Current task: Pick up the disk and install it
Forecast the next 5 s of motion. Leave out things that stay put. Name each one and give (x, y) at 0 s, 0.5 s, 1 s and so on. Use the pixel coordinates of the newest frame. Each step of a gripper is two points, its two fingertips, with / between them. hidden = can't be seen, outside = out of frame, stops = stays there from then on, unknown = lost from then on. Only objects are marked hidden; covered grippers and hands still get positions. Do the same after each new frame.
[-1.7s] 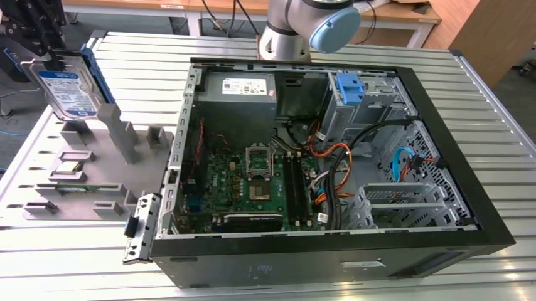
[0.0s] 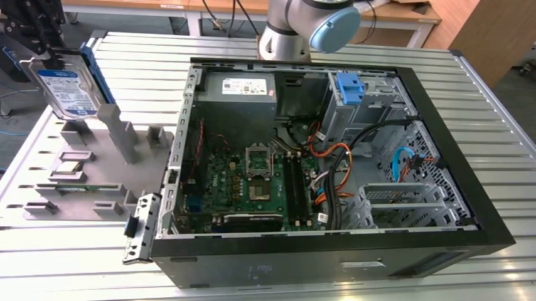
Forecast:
black robot gripper: (54, 68)/(56, 61) (53, 67)/(56, 60) (53, 67)/(55, 60) (52, 66)/(55, 59) (52, 65)/(55, 59) (52, 65)/(54, 58) (51, 64)/(54, 58) (51, 64)/(53, 57) (50, 63)/(52, 56) (48, 61)/(51, 54) (47, 59)/(49, 52)

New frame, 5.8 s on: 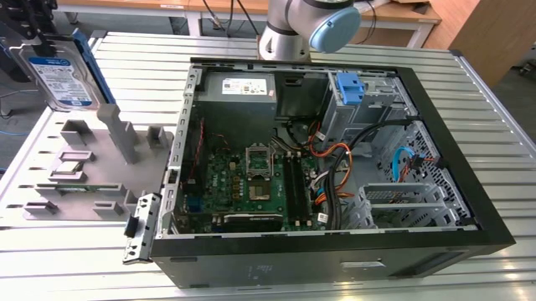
hard drive in blue caddy: (63, 75) (61, 72) (59, 69) (58, 67) (57, 66) (55, 63) (53, 59) (50, 56) (48, 52) stops
black robot gripper: (44, 55)/(47, 48) (42, 52)/(45, 45) (40, 48)/(43, 41) (39, 45)/(41, 38) (37, 44)/(40, 37) (35, 41)/(38, 34) (33, 37)/(35, 30) (30, 32)/(32, 25) (27, 28)/(29, 21) stops

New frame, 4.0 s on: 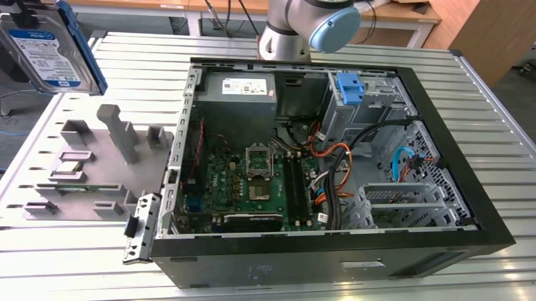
black robot gripper: (27, 28)/(29, 21) (26, 26)/(28, 19) (24, 24)/(27, 17) (23, 22)/(26, 16) (23, 22)/(25, 15) (22, 20)/(24, 14) stops

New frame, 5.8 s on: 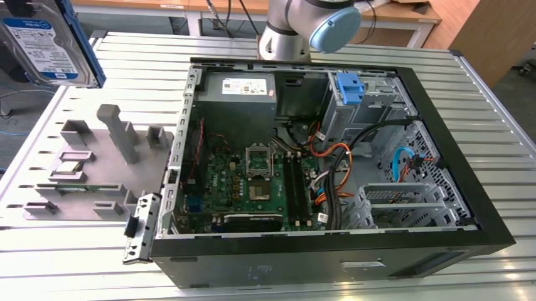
hard drive in blue caddy: (44, 43) (42, 41) (39, 38) (39, 37) (40, 37) (45, 37) (49, 37) (54, 37) (59, 38) (64, 38) (67, 38)
black robot gripper: (22, 17)/(24, 10) (20, 14)/(23, 8) (18, 11)/(20, 4) (17, 9)/(19, 2) (18, 9)/(21, 2) (23, 9)/(25, 2) (28, 9)/(31, 2) (34, 9)/(36, 2) (40, 9)/(43, 3) (46, 10)/(49, 3) (49, 10)/(51, 3)

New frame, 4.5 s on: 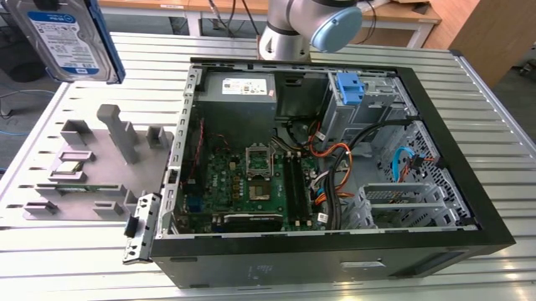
hard drive in blue caddy: (64, 38) (67, 38) (68, 37) (67, 34) (66, 32) (65, 29) (68, 28) (75, 28) (86, 28) (98, 28) (110, 28)

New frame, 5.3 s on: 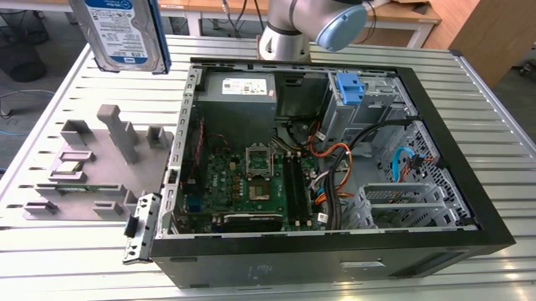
hard drive in blue caddy: (118, 28) (132, 28) (146, 29) (159, 29) (173, 29) (187, 30) (201, 30) (215, 31) (229, 32) (244, 32) (252, 33)
black robot gripper: outside outside outside outside outside outside outside outside (232, 3)/(233, 0) (247, 4)/(247, 0) (256, 4)/(256, 0)

